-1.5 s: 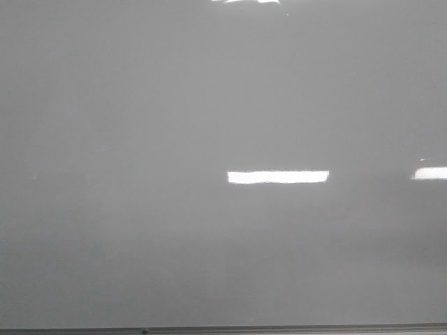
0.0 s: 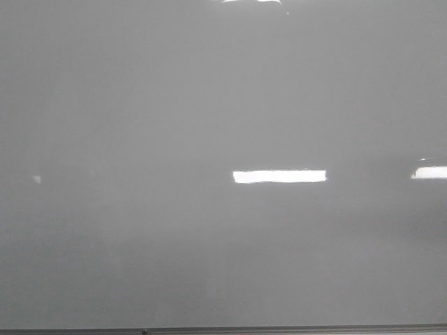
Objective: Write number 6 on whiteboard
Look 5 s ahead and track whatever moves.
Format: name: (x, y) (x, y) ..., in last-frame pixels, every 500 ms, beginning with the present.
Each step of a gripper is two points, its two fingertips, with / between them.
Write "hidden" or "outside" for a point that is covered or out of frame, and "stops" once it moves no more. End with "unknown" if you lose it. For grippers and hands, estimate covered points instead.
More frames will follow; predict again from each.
white marker pen with black tip: hidden hidden hidden hidden hidden hidden hidden (85, 61) (115, 83) (140, 100) (143, 99)
left gripper: outside outside outside outside outside outside outside (78, 107)/(85, 88) (105, 131)/(114, 111) (127, 152)/(138, 130) (130, 150)/(140, 128)
right gripper: outside outside outside outside outside outside outside outside outside (194, 107)/(154, 78) (187, 130)/(160, 105)

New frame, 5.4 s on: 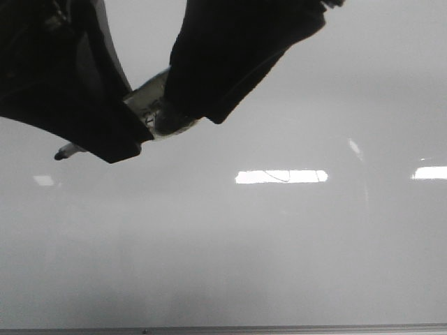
white marker pen with black tip: (143, 100) (354, 91) (391, 29) (290, 26) (236, 26) (198, 99) (234, 102) (190, 107) (195, 116) (196, 124) (184, 118)
left gripper: (130, 153)/(140, 131) (142, 159)/(145, 95) (54, 82)/(68, 49) outside outside outside outside outside outside (118, 133)/(118, 64) (143, 163)/(151, 100)
right gripper: (196, 114)/(172, 87) (405, 103)/(393, 65) (445, 47)/(444, 15) (315, 46)/(308, 25) (251, 45)/(244, 24) (219, 121)/(204, 95) (260, 129)/(248, 102) (220, 135)/(202, 107) (241, 145)/(226, 110) (258, 153)/(246, 111) (257, 144)/(243, 102)

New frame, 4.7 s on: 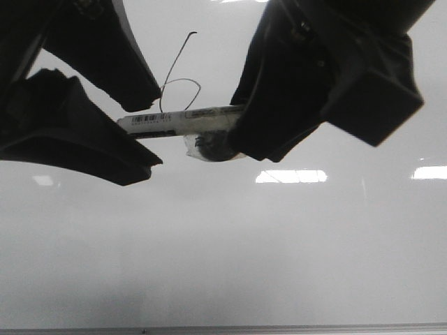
white marker pen with black tip: (186, 123) (182, 114) (178, 106) (175, 98) hidden hidden hidden hidden hidden hidden hidden
left gripper: (143, 174)/(149, 100) (143, 155)/(151, 100) (144, 137)/(153, 100) (144, 119)/(155, 100) outside outside outside outside outside outside outside
right gripper: (253, 152)/(239, 107) (261, 139)/(245, 98) (268, 125)/(252, 88) (276, 112)/(258, 78) outside outside outside outside outside outside outside

